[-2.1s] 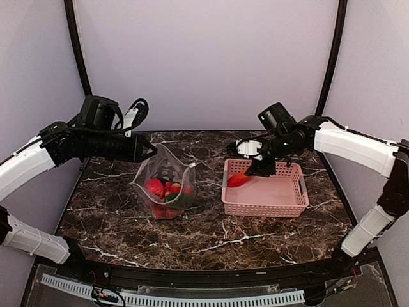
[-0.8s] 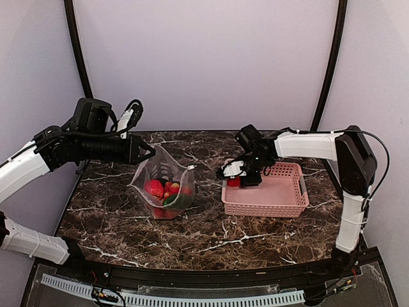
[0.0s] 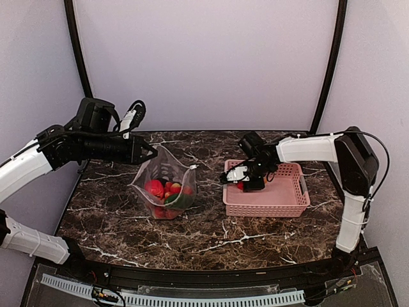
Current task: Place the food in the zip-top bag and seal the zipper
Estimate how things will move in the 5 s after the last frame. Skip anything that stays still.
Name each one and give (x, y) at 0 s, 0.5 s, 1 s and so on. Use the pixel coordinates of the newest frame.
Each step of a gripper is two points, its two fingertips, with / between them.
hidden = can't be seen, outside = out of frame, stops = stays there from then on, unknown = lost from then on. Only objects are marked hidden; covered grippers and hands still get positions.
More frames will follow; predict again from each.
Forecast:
clear zip-top bag: (165, 184) (168, 185) (169, 186) (171, 187) (171, 188) (168, 186) (169, 186) (170, 187) (171, 188) (171, 188) (174, 186)
red-orange elongated pepper: (251, 183) (249, 172) (222, 167) (192, 164) (171, 164) (166, 179) (168, 185) (168, 185) (168, 186) (168, 187) (172, 185)
round red apple: (153, 189) (155, 189) (156, 190) (156, 191) (157, 192) (158, 194) (158, 196) (158, 197) (158, 198) (158, 198) (161, 197)
bunch of small red fruits: (169, 201) (171, 201) (171, 202) (172, 202) (171, 203) (169, 208) (169, 209) (170, 210) (170, 211) (170, 212) (175, 210)
robot's left gripper: (156, 154)/(157, 154) (161, 154)/(162, 154) (161, 155)/(162, 155) (165, 155)/(166, 155) (167, 153)/(167, 153) (161, 149)/(161, 149) (161, 152)/(161, 152) (163, 154)/(163, 154) (164, 155)/(165, 155) (164, 155)/(165, 155) (160, 151)/(160, 151)
robot's right gripper: (245, 190)/(244, 179) (246, 178)/(246, 167) (224, 160)/(222, 149) (188, 160)/(183, 148) (165, 167)/(160, 156) (161, 181)/(156, 164) (201, 172)/(197, 152) (217, 179)/(215, 166) (206, 172)/(205, 163) (202, 173)/(201, 168) (205, 164)/(205, 164)

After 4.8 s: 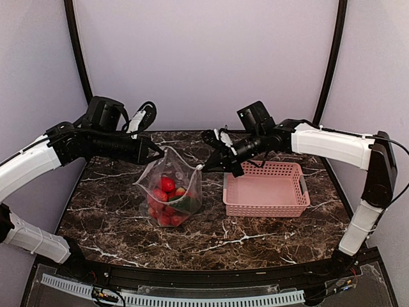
clear zip-top bag: (171, 188) (180, 180) (184, 183) (186, 184) (186, 185) (186, 185) (190, 185) (194, 182) (194, 181) (186, 155) (184, 163)
red-orange elongated pepper: (167, 187) (183, 182) (186, 183) (189, 184) (189, 184) (189, 184) (189, 187) (195, 186) (196, 184) (188, 156) (185, 164)
green cucumber: (183, 203) (186, 188) (190, 188) (192, 189) (192, 189) (192, 189) (191, 182) (198, 178) (200, 177) (189, 147) (187, 158)
round red apple: (157, 198) (169, 195) (174, 198) (177, 200) (177, 201) (177, 201) (175, 197) (180, 194) (181, 193) (173, 162) (169, 164)
bunch of small red fruits: (170, 212) (186, 207) (191, 209) (195, 210) (196, 211) (195, 211) (194, 208) (198, 205) (198, 203) (189, 173) (184, 177)
robot's left gripper: (163, 154)/(163, 154) (153, 143)/(161, 146) (177, 120)/(186, 132) (201, 137)/(207, 146) (208, 145)/(211, 150) (207, 145)/(208, 147) (182, 152)/(183, 154) (154, 165)/(155, 167) (143, 170)/(144, 172) (146, 140)/(148, 142) (147, 140)/(149, 141)
robot's right gripper: (202, 171)/(202, 170) (209, 153)/(209, 153) (212, 150)/(212, 149) (214, 151)/(214, 150) (214, 150)/(214, 150) (214, 149)/(214, 149) (218, 142)/(218, 141) (233, 140)/(233, 140) (234, 139)/(234, 139) (222, 116)/(222, 115) (225, 136)/(225, 133)

